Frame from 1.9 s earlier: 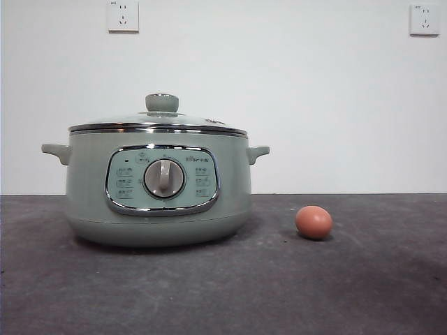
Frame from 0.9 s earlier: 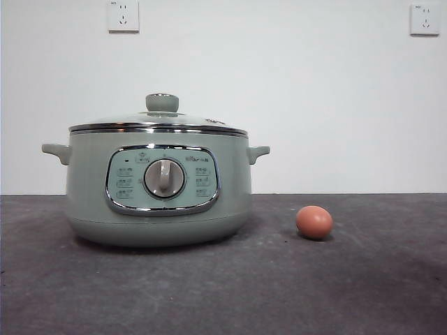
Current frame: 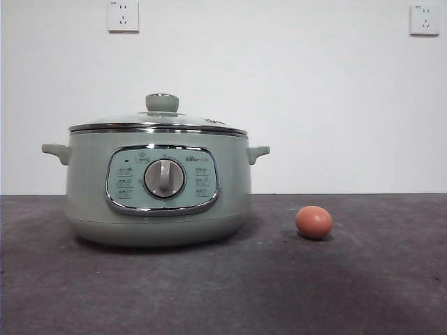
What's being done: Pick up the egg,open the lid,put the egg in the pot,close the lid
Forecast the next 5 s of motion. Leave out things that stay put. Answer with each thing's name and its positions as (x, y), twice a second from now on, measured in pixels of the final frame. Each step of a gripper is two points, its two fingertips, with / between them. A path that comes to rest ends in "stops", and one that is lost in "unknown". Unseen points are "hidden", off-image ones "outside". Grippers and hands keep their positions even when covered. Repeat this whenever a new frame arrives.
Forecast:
glass pot lid with knob: (159, 119) (159, 119) (159, 119) (159, 119) (159, 119) (159, 119) (159, 119) (159, 119) (159, 119) (152, 91) hidden
left gripper: outside outside outside outside outside (88, 31)/(113, 2) (140, 95)/(181, 83) (150, 108)/(176, 102) (152, 109)/(174, 104) (143, 75)/(168, 69) outside
right gripper: outside outside outside outside outside outside outside outside outside (353, 0)/(400, 3) (331, 77)/(385, 98)

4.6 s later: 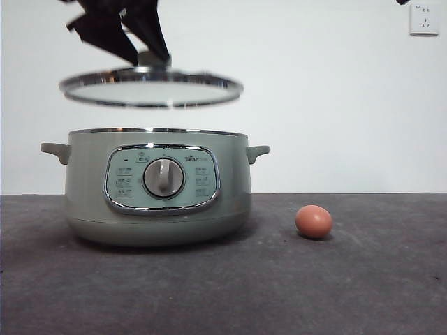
brown egg: (314, 222) (314, 222) (314, 222) (314, 222) (318, 214) (289, 147) (213, 62) hidden hidden hidden hidden
right gripper: (353, 0)/(400, 3) (324, 99)/(380, 124) (297, 164)/(353, 177) (288, 211)/(334, 214) (302, 214)/(334, 213) (273, 145)/(304, 148) (199, 56)/(228, 65) (154, 147)/(179, 146) (158, 174)/(182, 174) (151, 170)/(187, 171) (174, 29)/(210, 39)

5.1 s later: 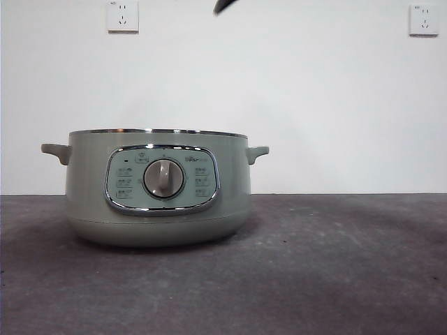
glass pot lid with knob: hidden (76, 2) (111, 22) (144, 87) (154, 114) (161, 117) stops
left gripper: outside outside outside (134, 66)/(161, 61) (146, 101)/(170, 97) (154, 109)/(176, 103) (154, 110)/(175, 105) (147, 110)/(175, 103) (129, 67)/(158, 55) outside outside

